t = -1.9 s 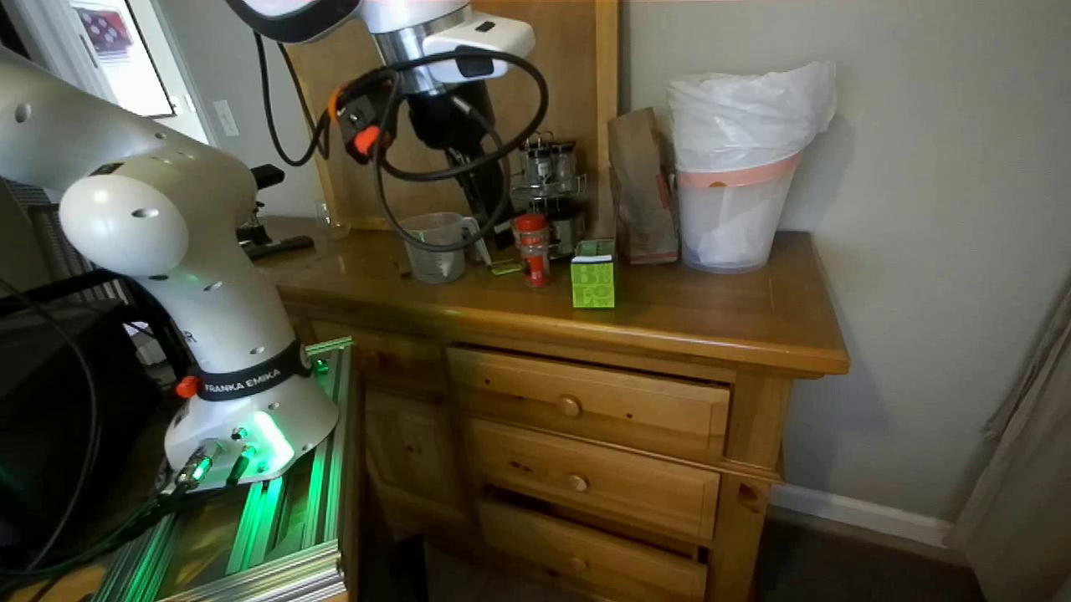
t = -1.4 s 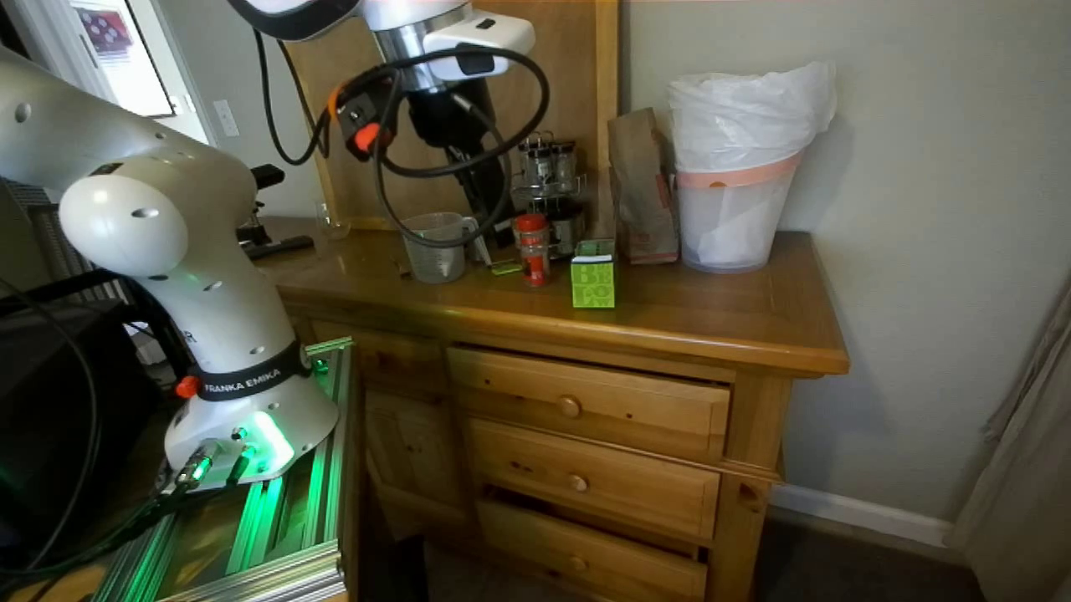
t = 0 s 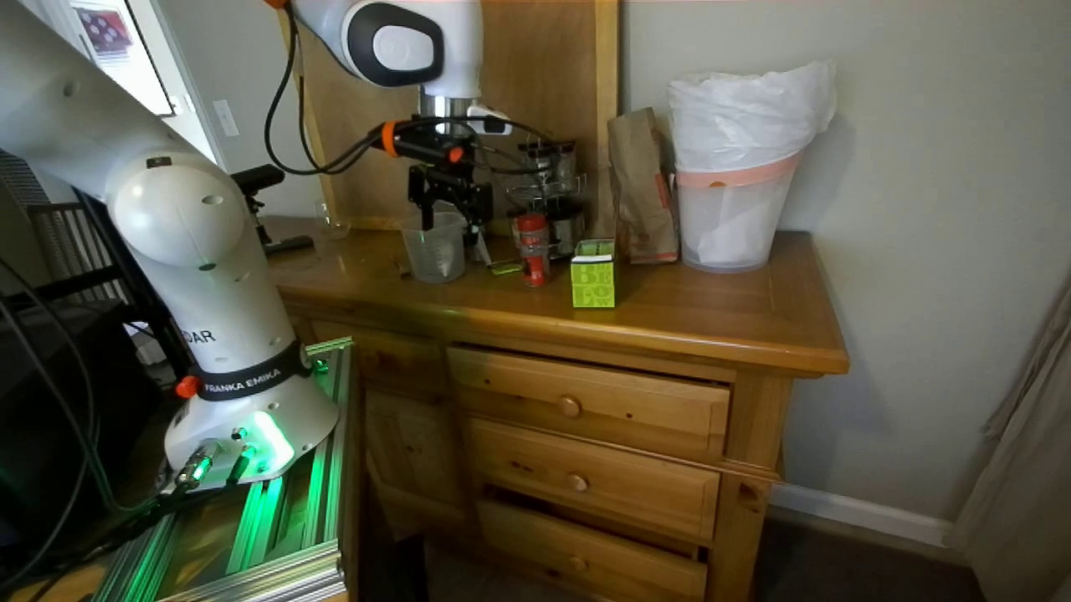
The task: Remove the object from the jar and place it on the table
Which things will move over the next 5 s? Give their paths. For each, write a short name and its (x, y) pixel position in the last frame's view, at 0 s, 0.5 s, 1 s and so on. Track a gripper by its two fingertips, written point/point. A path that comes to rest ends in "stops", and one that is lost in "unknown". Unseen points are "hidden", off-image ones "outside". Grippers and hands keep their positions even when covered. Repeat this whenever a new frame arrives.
gripper: (472, 245)/(431, 232) (454, 217)/(414, 213) (452, 210)/(413, 209) (448, 225)/(419, 225) (451, 241)/(422, 243) (456, 252)/(435, 254) (450, 253)/(450, 253) (460, 217)/(459, 217) (448, 206)/(447, 206) (446, 233)/(435, 234) (439, 241)/(406, 240)

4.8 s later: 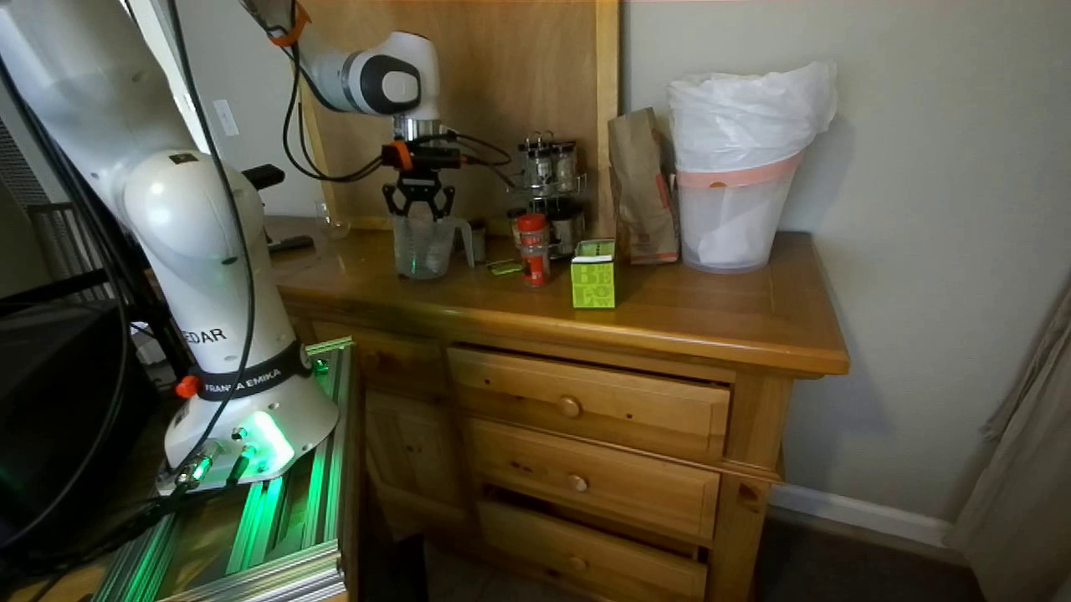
clear plastic measuring jug: (427, 244) (427, 247) (439, 249) (433, 250) (431, 252) (438, 252) (447, 252) (439, 251) (432, 251) stops
gripper: (435, 235)/(410, 236) (450, 249)/(408, 247) (473, 243)/(431, 251) (457, 243)/(422, 248) (455, 250)/(430, 254) (467, 252)/(448, 255) (483, 247)/(474, 251) (466, 235)/(461, 238) (438, 230)/(427, 231) (442, 224)/(417, 227) (443, 240)/(401, 248)

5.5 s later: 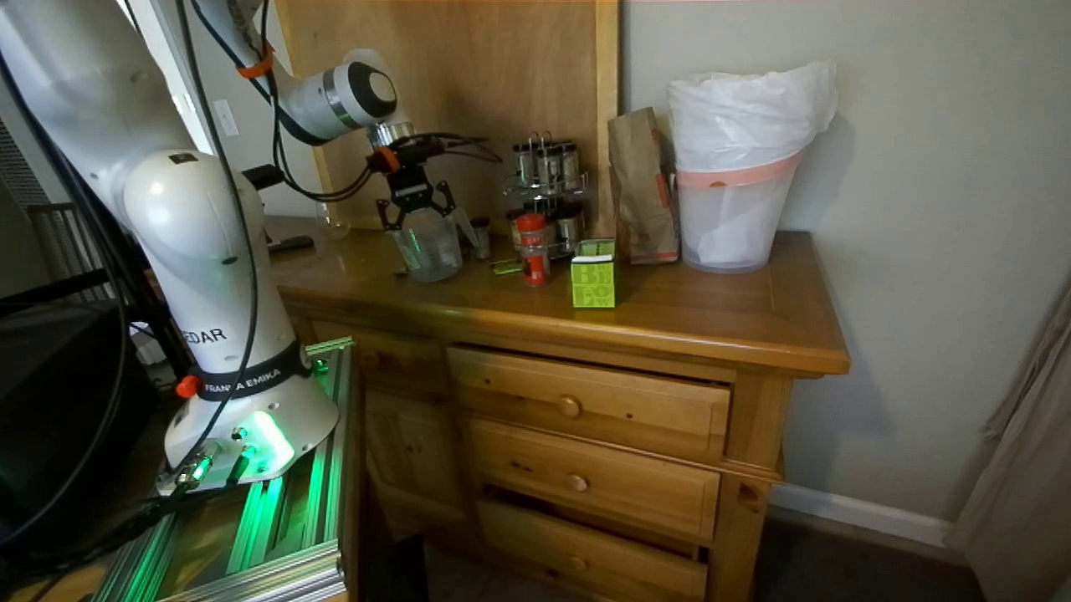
gripper: (448, 234)/(411, 247) (445, 236)/(417, 244) (425, 243)/(416, 245) (425, 226)/(417, 229) (427, 229)/(417, 232) (438, 226)/(413, 232) (457, 223)/(424, 234) (443, 234)/(421, 242) (440, 231)/(422, 239) (452, 226)/(438, 235) (458, 236)/(443, 247)

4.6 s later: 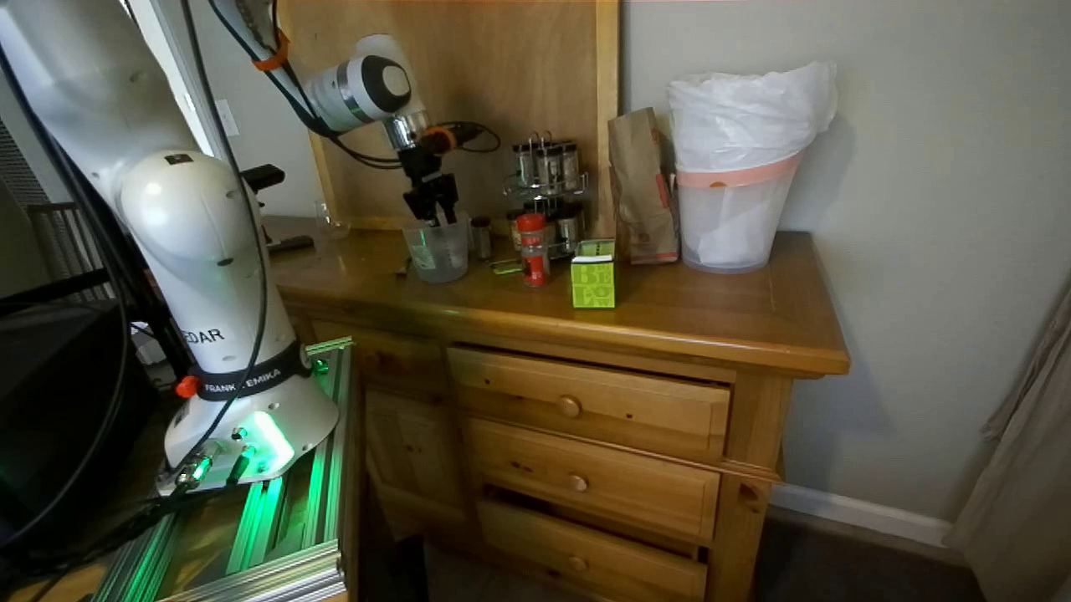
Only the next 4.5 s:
crumpled white wrapper: (444, 259) (445, 258) (438, 254) (429, 248) (409, 204) (404, 179) (415, 187) (442, 182) (440, 209) (455, 223)
gripper: (454, 225)/(440, 235) (458, 241)/(444, 251) (454, 257)/(451, 258) (432, 237)/(431, 238) (419, 202)/(417, 203) (410, 166)/(408, 168) (417, 179)/(415, 181) (448, 174)/(445, 175) (443, 210)/(440, 211) (459, 222)/(456, 222)

